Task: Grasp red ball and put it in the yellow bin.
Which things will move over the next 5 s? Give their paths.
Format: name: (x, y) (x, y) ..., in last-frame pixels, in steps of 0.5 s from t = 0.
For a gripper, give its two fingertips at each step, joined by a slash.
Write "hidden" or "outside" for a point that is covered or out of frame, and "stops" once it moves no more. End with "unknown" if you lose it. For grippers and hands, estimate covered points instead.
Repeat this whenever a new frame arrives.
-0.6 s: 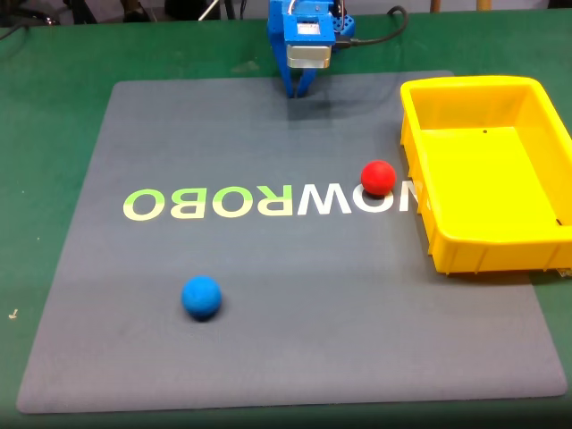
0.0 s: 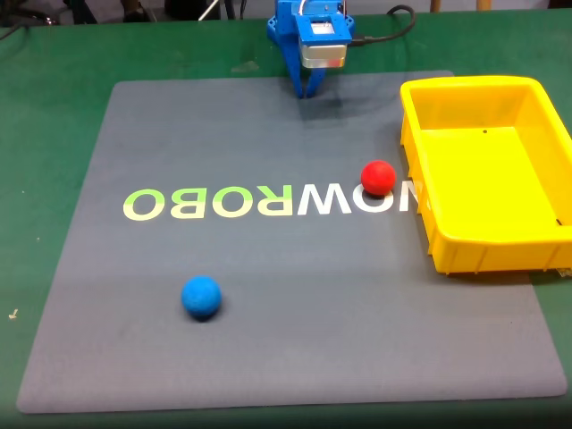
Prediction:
red ball: (378, 178) (378, 178) (378, 178) (378, 178) (378, 178) (377, 179) (370, 181) (364, 177) (368, 143) (389, 94) (450, 72)
blue gripper: (301, 97)/(308, 97) (313, 109)/(349, 104) (324, 125)/(383, 117) (336, 159)/(393, 148) (345, 183)/(401, 172) (346, 193)/(398, 184) (349, 198)/(388, 191) (351, 195)/(380, 190) (353, 165)/(385, 161) (373, 115)/(406, 111) (438, 93)/(468, 87)

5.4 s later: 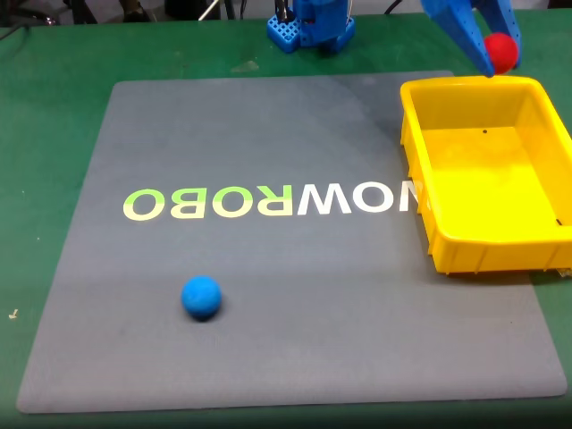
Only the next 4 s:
red ball: (499, 54) (490, 147) (511, 163) stops
blue gripper: (491, 76)/(517, 68) (485, 80)/(541, 50) (455, 77)/(512, 50) (344, 77)/(390, 72) (329, 84)/(361, 80) (313, 91)/(332, 89) (301, 97)/(309, 97) stops

